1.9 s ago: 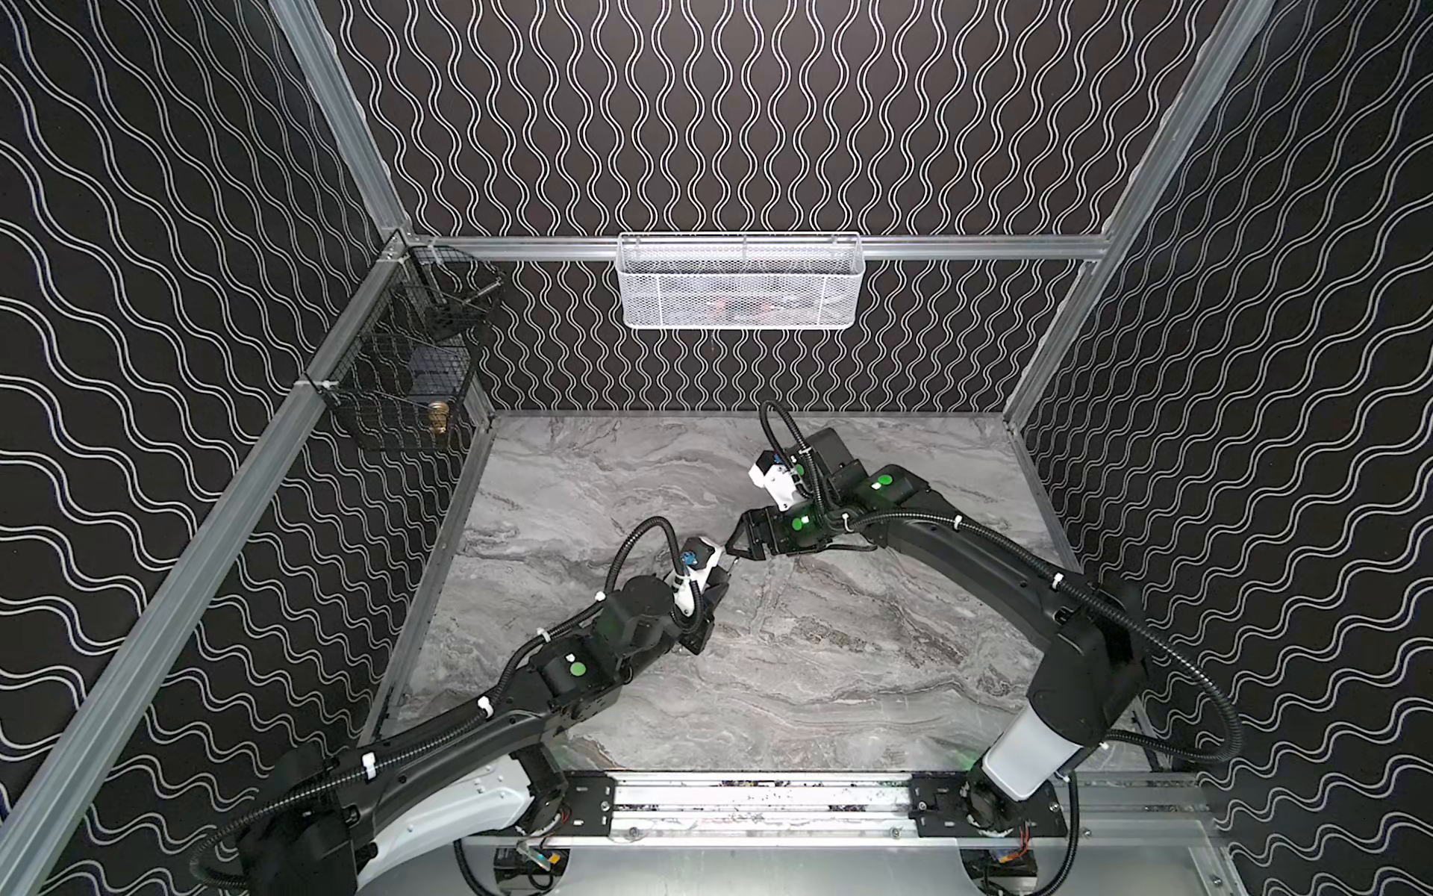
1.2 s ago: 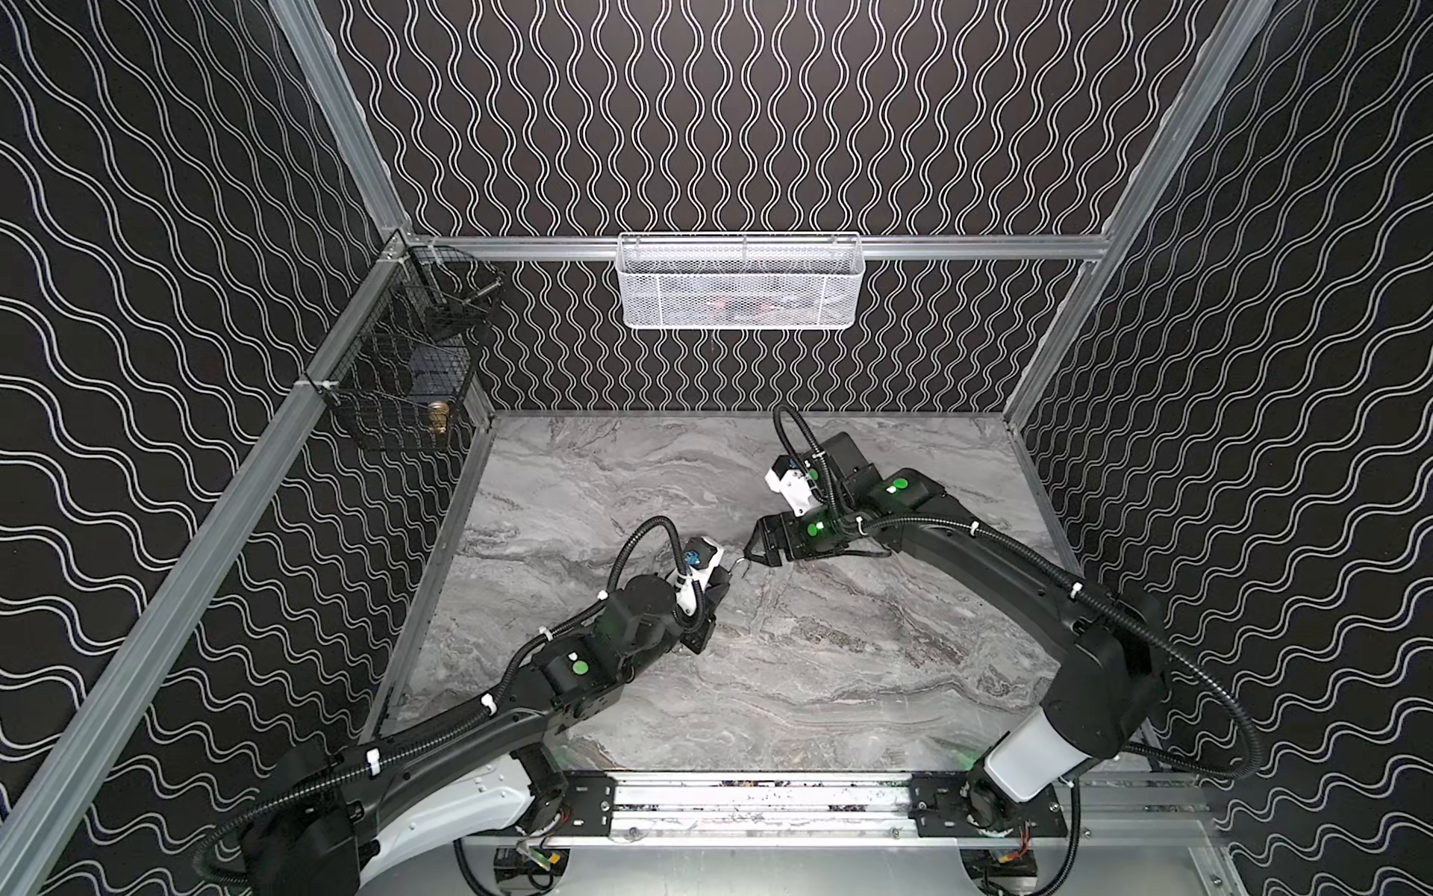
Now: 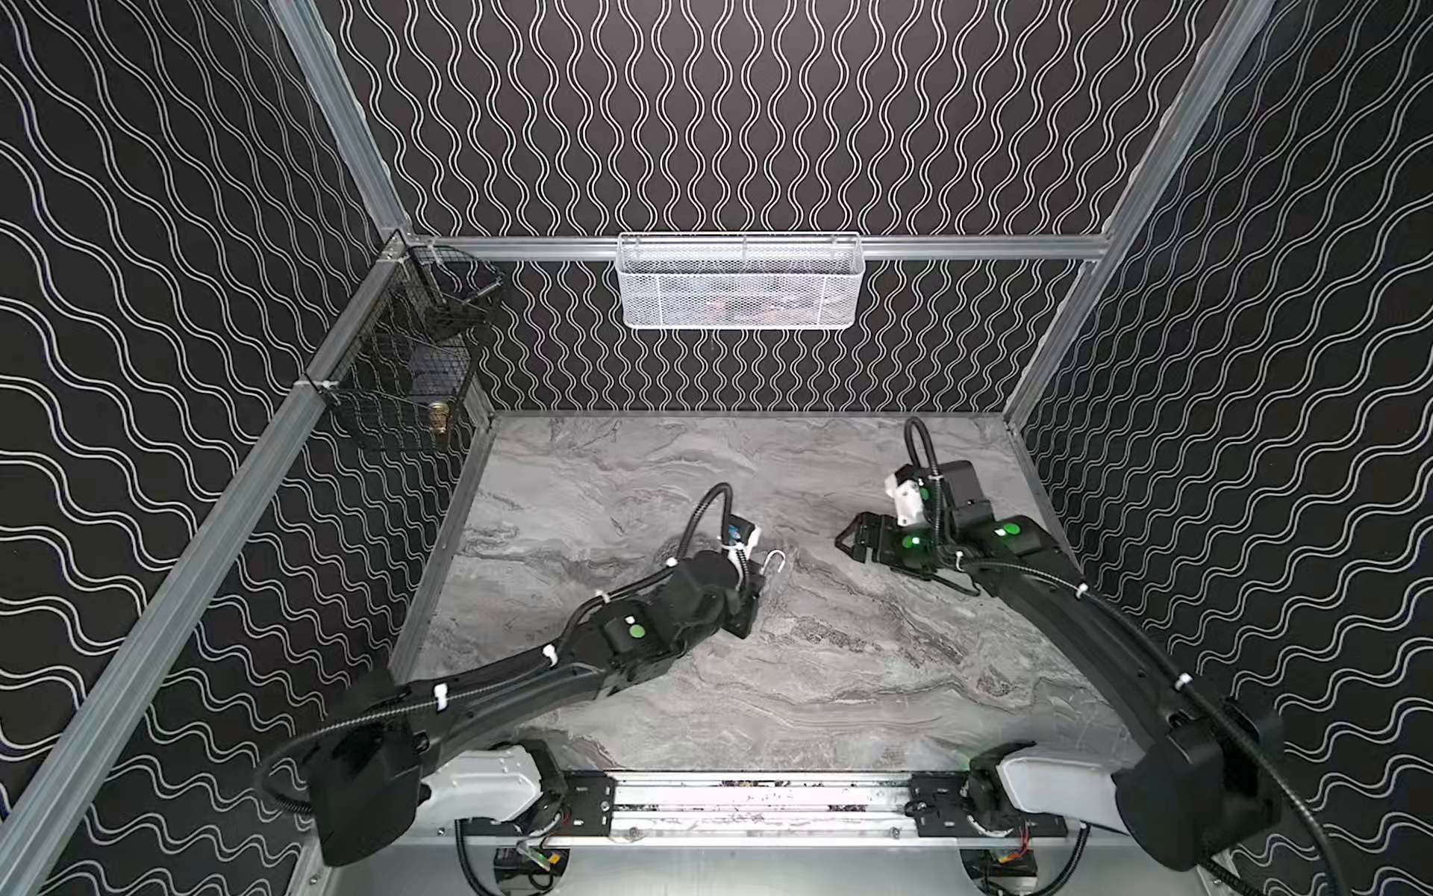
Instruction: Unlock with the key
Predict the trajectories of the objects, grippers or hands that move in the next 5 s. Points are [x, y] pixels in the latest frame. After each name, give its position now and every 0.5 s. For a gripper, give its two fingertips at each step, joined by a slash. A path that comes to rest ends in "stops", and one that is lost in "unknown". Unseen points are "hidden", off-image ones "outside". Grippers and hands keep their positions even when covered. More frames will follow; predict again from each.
small black padlock: [766, 569] hidden hidden hidden hidden hidden [828, 654] stops
left gripper: [759, 567]/[766, 580] [835, 634]/[842, 643] [842, 650]/[846, 663] [837, 646]/[842, 671] [801, 623]/[805, 654] [740, 589]/[745, 619] [681, 563]/[685, 592] [643, 575]/[651, 603] [622, 592]/[632, 617] stops
right gripper: [835, 540]/[853, 560] [884, 547]/[902, 567] [897, 548]/[915, 568] [899, 550]/[917, 570] [858, 558]/[872, 578] [790, 570]/[799, 591] [719, 585]/[724, 606] [681, 616]/[690, 638] [664, 633]/[673, 654] [669, 639]/[680, 659] [681, 643]/[694, 663]

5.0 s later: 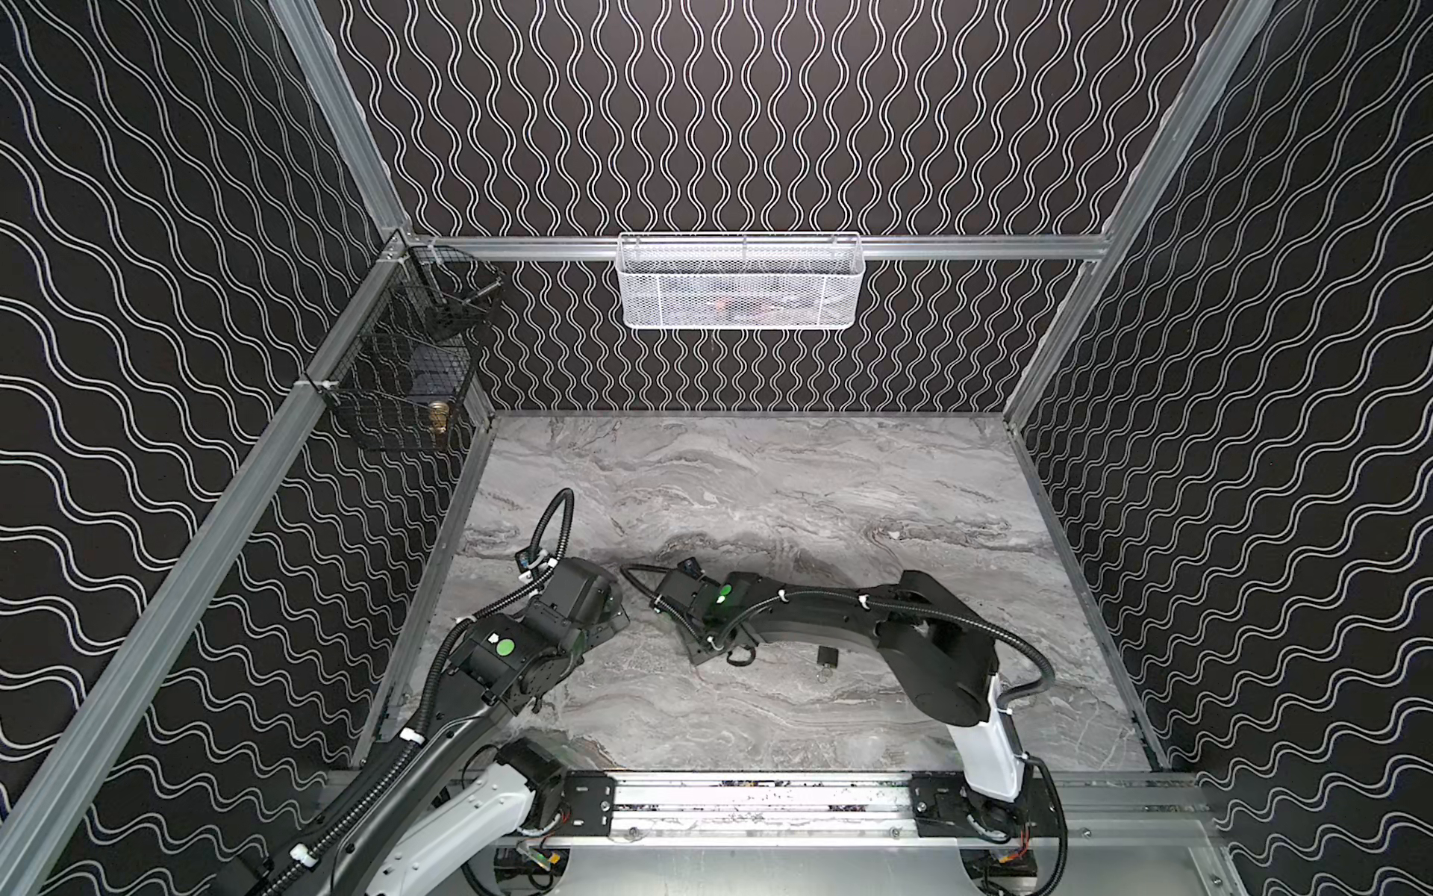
left gripper: [618, 600]/[627, 623] [616, 605]/[627, 625] [618, 606]/[629, 628] [621, 608]/[632, 631] [622, 609]/[634, 634] [624, 601]/[638, 628] [648, 572]/[660, 597] [702, 543]/[708, 558] [733, 539]/[733, 551] stops
right gripper: [681, 643]/[694, 663] [685, 641]/[701, 661] [684, 642]/[698, 660] [684, 644]/[696, 659] [684, 646]/[694, 659] [696, 643]/[703, 652] [725, 613]/[730, 621] [739, 580]/[743, 586] [729, 573]/[734, 580] stops

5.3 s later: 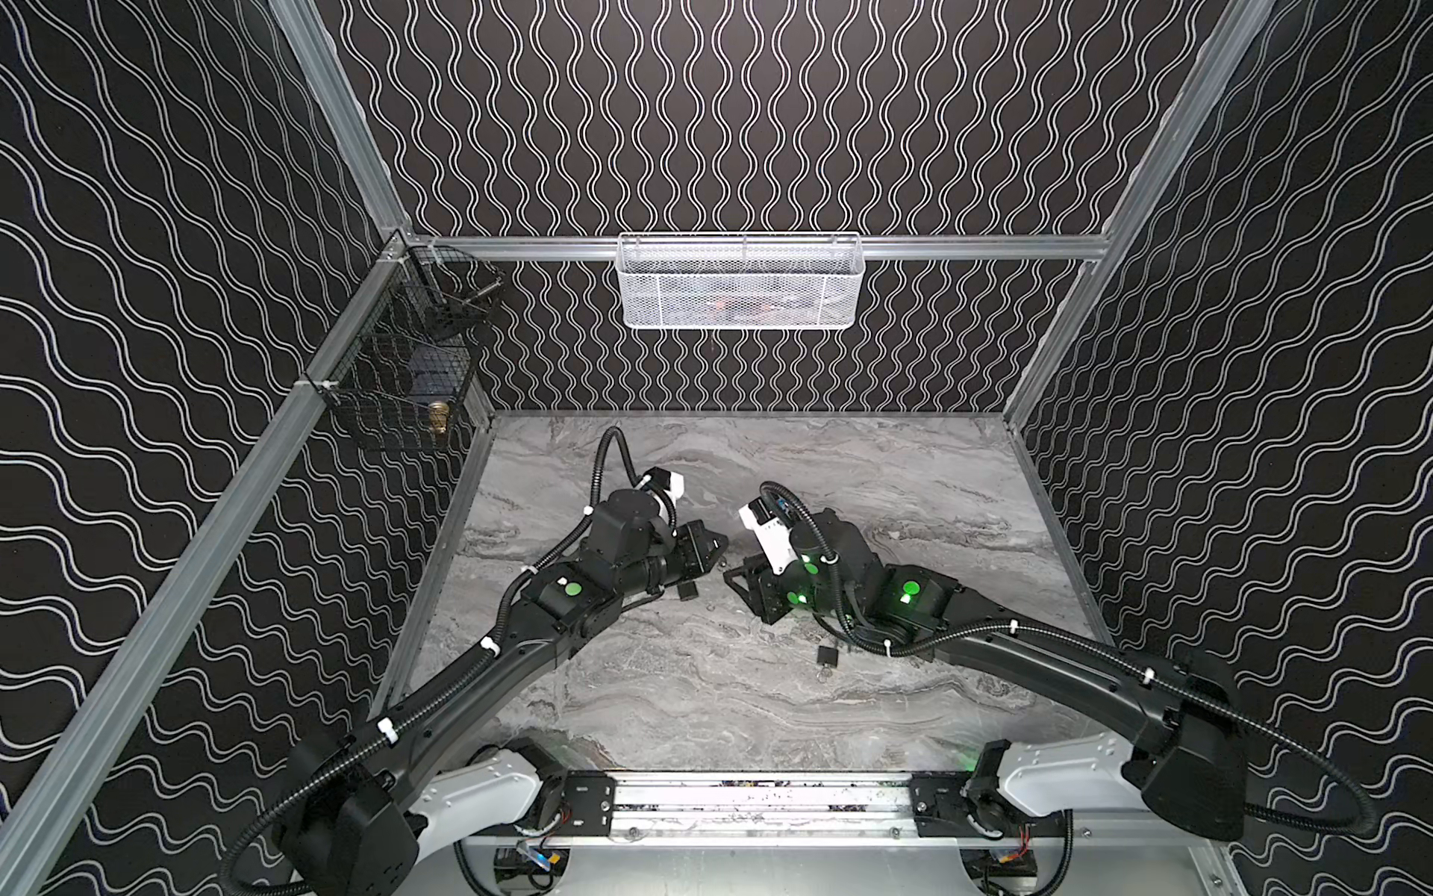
small silver key: [725, 553] [719, 540] [729, 532] [740, 523] [750, 515] [749, 514] [748, 513] [748, 513] [755, 531] [759, 584] [750, 600]
left gripper: [728, 540]/[725, 549] [725, 513]/[721, 524] [736, 507]/[732, 517] [746, 501]/[743, 509] [757, 495]/[755, 502] [757, 494]/[753, 502] [757, 493]/[752, 502] [757, 488]/[750, 504] [732, 495]/[732, 508] [703, 546]/[705, 574] [708, 568]/[697, 589]
right gripper: [723, 573]/[732, 587] [755, 540]/[759, 551] [755, 530]/[758, 541] [755, 520]/[756, 532] [755, 511]/[755, 522] [748, 515]/[748, 525] [743, 520]/[743, 526] [743, 520]/[743, 526] [755, 538]/[757, 544] [759, 593]/[761, 600] [750, 609]/[753, 616]

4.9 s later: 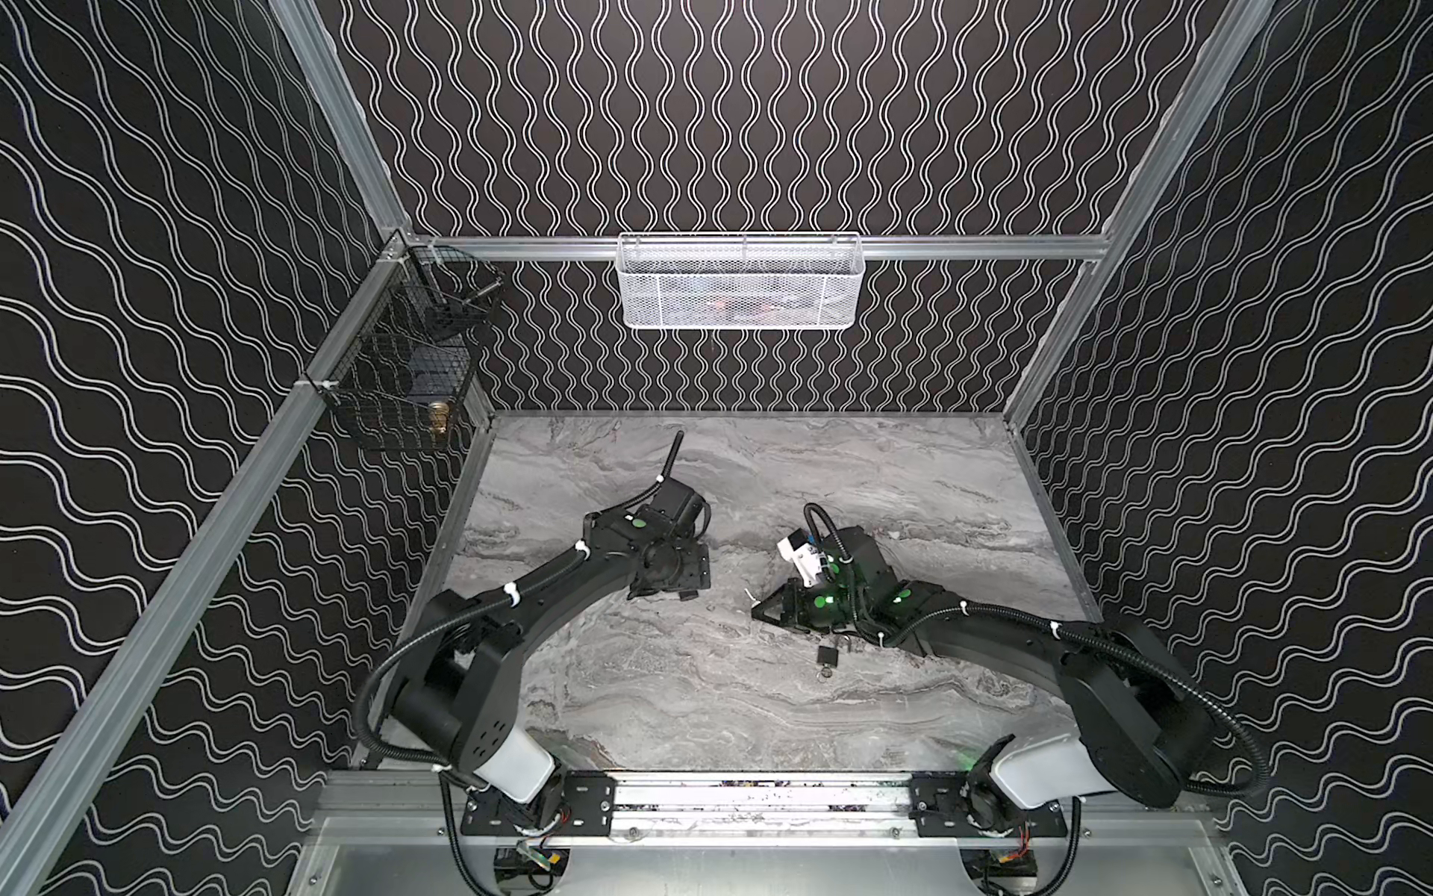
left gripper: [705, 562]/[705, 587] [721, 591]/[665, 596] [714, 599]/[661, 603] [699, 600]/[652, 607] [708, 587]/[663, 591] [708, 588]/[667, 591] [706, 589]/[673, 591] [702, 589]/[676, 592] [697, 589]/[678, 593] [697, 589]/[682, 594] [718, 577]/[708, 586]

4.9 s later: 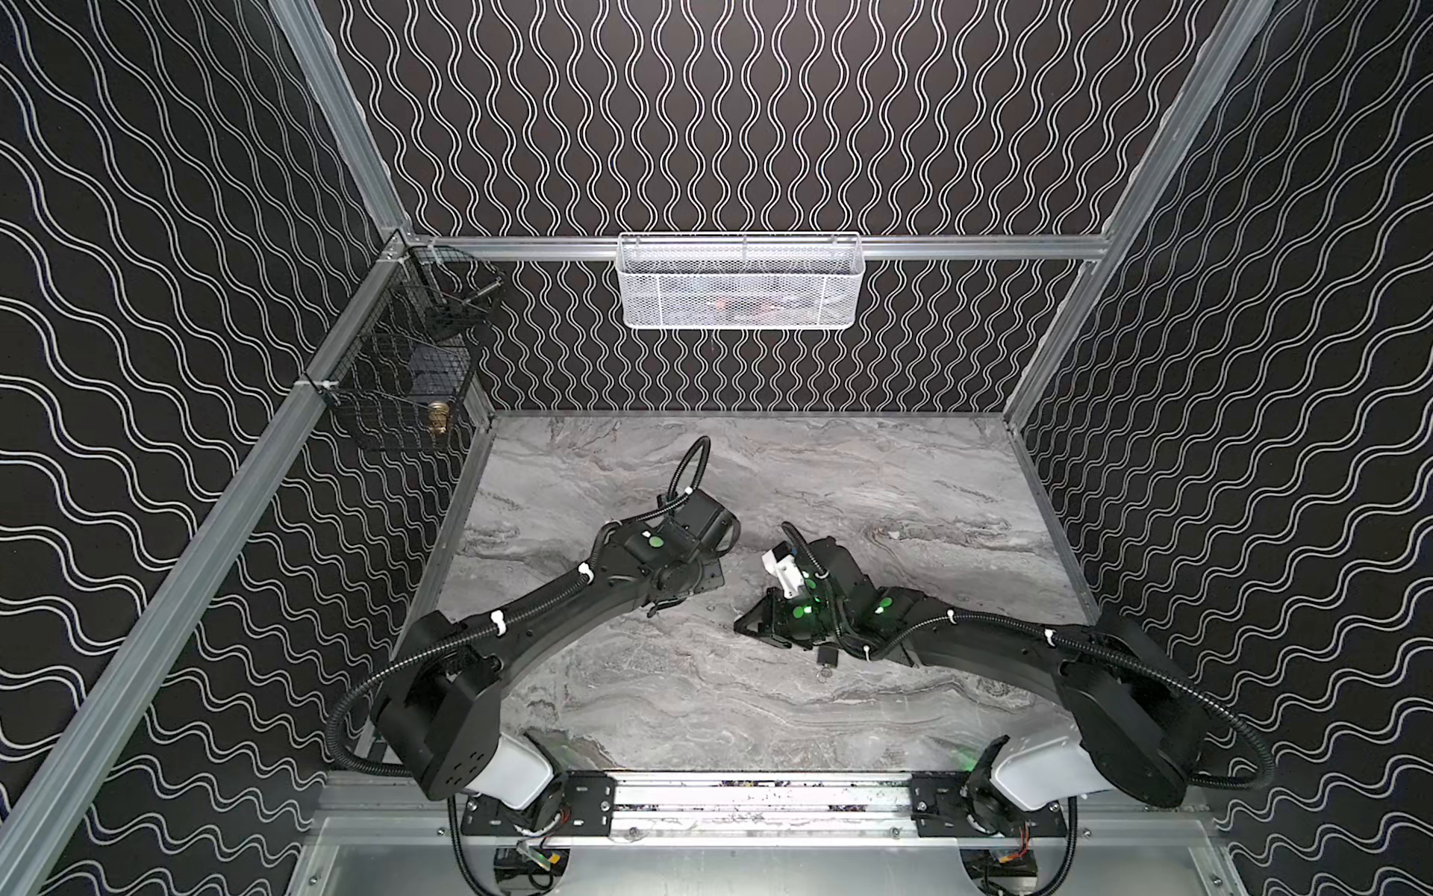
small silver key: [734, 616] [716, 596] [713, 595] [709, 594] [708, 593] [708, 591] [708, 587] [714, 583] stops
right gripper: [734, 625]/[737, 632] [714, 603]/[716, 609] [711, 601]/[713, 608] [707, 600]/[709, 607] [705, 600]/[708, 607] [705, 598]/[708, 605] [705, 594]/[708, 601] [712, 587]/[714, 594] [710, 587]/[712, 594] [703, 582]/[705, 589] [714, 578]/[716, 585]

